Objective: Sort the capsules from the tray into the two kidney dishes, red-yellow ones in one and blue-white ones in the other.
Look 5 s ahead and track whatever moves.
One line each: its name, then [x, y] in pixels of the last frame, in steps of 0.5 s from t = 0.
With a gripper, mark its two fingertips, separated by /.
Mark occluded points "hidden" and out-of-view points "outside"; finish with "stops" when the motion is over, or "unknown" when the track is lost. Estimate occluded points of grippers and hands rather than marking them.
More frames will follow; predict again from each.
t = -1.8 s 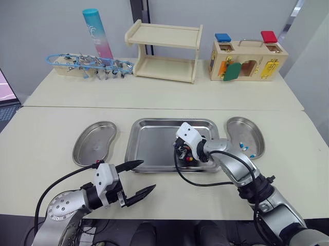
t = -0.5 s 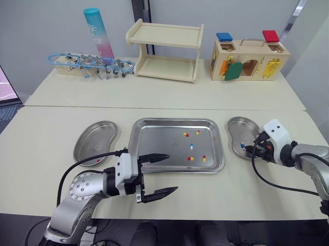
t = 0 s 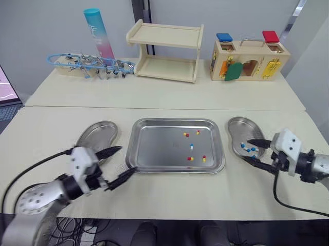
red-yellow capsule: [191, 159] [191, 159] [191, 159] [191, 159] [191, 159] [191, 159] [191, 159] hidden hidden hidden [96, 149]
left gripper: [122, 147]/[138, 168] [23, 168]/[50, 174] [18, 172]/[46, 180] [81, 160]/[98, 173] [160, 145]/[165, 162] [190, 146]/[189, 163] [194, 150]/[192, 166] [175, 145]/[174, 157] [150, 139]/[150, 145] [124, 134]/[125, 136] [90, 134]/[98, 138]
right gripper: [246, 141]/[240, 156] [263, 158]/[258, 178] [266, 160]/[258, 182] [254, 162]/[245, 186] [238, 165]/[230, 189] [234, 167]/[225, 191] [232, 167]/[222, 191] [226, 166]/[217, 190] [219, 164]/[211, 189] [211, 162]/[205, 188] [202, 157]/[196, 184]

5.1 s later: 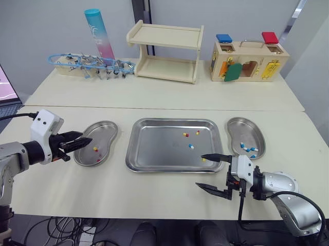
red-yellow capsule: [96, 149] [101, 156] stops
blue-white capsule: [191, 147] [191, 147] [191, 147] [191, 147] [191, 147] [191, 147] [191, 147] [191, 147] [191, 147] [202, 143] [220, 137]
left gripper: [83, 134]/[93, 139] [71, 127]/[90, 137] [37, 149]/[61, 154] [11, 172]/[40, 173] [17, 185]/[45, 186] [66, 181]/[86, 194] [124, 171]/[136, 196] [130, 169]/[142, 194] [132, 169]/[144, 194] [137, 170]/[148, 197] [144, 172]/[153, 200]
right gripper: [200, 156]/[195, 183] [200, 157]/[195, 183] [224, 156]/[217, 181] [257, 156]/[247, 178] [282, 158]/[270, 177] [284, 158]/[272, 177] [263, 147]/[254, 170] [215, 138]/[210, 155] [193, 143]/[189, 151] [200, 142]/[198, 147] [218, 136]/[217, 138]

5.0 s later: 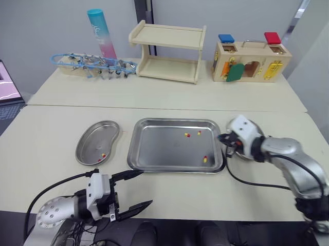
blue-white capsule: [220, 137] [231, 145] [243, 152] [240, 151] stops
left gripper: [144, 172]/[153, 200] [139, 162]/[150, 188] [133, 152]/[146, 176] [27, 163]/[56, 168] [19, 175]/[47, 180] [74, 158]/[93, 167] [129, 141]/[139, 153] [175, 129]/[178, 143] [185, 132]/[187, 143] [190, 135]/[190, 140] [164, 129]/[164, 131]
right gripper: [218, 136]/[217, 138] [239, 134]/[232, 143] [260, 132]/[246, 148] [281, 154]/[271, 173] [278, 161]/[269, 182] [259, 162]/[248, 182] [239, 163]/[227, 182] [224, 164]/[209, 183] [224, 165]/[208, 183] [224, 165]/[207, 182] [216, 162]/[202, 183]

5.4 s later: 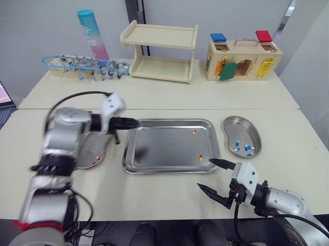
red-yellow capsule: [98, 158] [104, 154] [101, 157] [100, 158] [101, 157] [101, 157] [101, 157] [101, 157] hidden [101, 157] [101, 157]
left gripper: [139, 123]/[139, 125] [92, 137]/[93, 138] [86, 131]/[101, 138] [57, 138]/[80, 147] [15, 169]/[42, 174] [13, 183]/[40, 187] [53, 167]/[74, 180] [123, 145]/[132, 165] [173, 141]/[175, 158] [198, 147]/[199, 161] [208, 151]/[209, 165]
right gripper: [209, 160]/[196, 183] [197, 156]/[189, 182] [195, 157]/[187, 183] [205, 156]/[197, 182] [244, 157]/[236, 180] [274, 160]/[264, 181] [257, 164]/[249, 186] [232, 165]/[222, 188] [225, 162]/[212, 184] [225, 164]/[210, 183] [224, 165]/[208, 183]

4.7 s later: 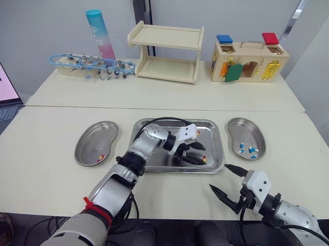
red-yellow capsule: [204, 159] [204, 159] hidden hidden hidden hidden [88, 142] [89, 147] [88, 151] stops
left gripper: [206, 150]/[207, 163] [209, 153]/[210, 166] [210, 155]/[210, 161] [207, 148]/[207, 150] [189, 131]/[189, 134] [152, 127]/[152, 129] [108, 133]/[109, 134] [82, 130]/[95, 133] [52, 126]/[75, 131] [26, 157]/[53, 159] [7, 183]/[36, 182]
right gripper: [224, 165]/[209, 184] [223, 165]/[207, 183] [223, 163]/[207, 181] [222, 162]/[206, 180] [218, 158]/[203, 178] [208, 157]/[195, 179] [196, 158]/[186, 183] [191, 158]/[182, 184] [195, 157]/[186, 183] [241, 155]/[231, 177] [278, 153]/[267, 173]

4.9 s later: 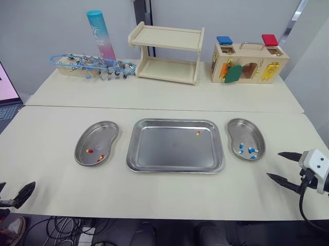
red-yellow capsule: [198, 133] [198, 133] [198, 133] [198, 133] [199, 133] [200, 134] hidden hidden hidden hidden [192, 165]
left gripper: [6, 182]/[35, 181] [8, 182]/[37, 182] [41, 163]/[65, 169] [103, 139]/[122, 152] [163, 124]/[177, 138] [191, 127]/[199, 133] [198, 129]/[202, 132] [200, 127]/[202, 129] [168, 122]/[169, 124] [109, 125]/[111, 127] [98, 132]/[100, 133]
right gripper: [278, 153]/[266, 173] [279, 155]/[269, 174] [264, 155]/[254, 177] [242, 156]/[229, 178] [226, 159]/[209, 177] [225, 160]/[208, 177] [224, 161]/[207, 178] [223, 161]/[206, 179] [211, 161]/[197, 182] [190, 159]/[181, 185] [190, 156]/[183, 182]

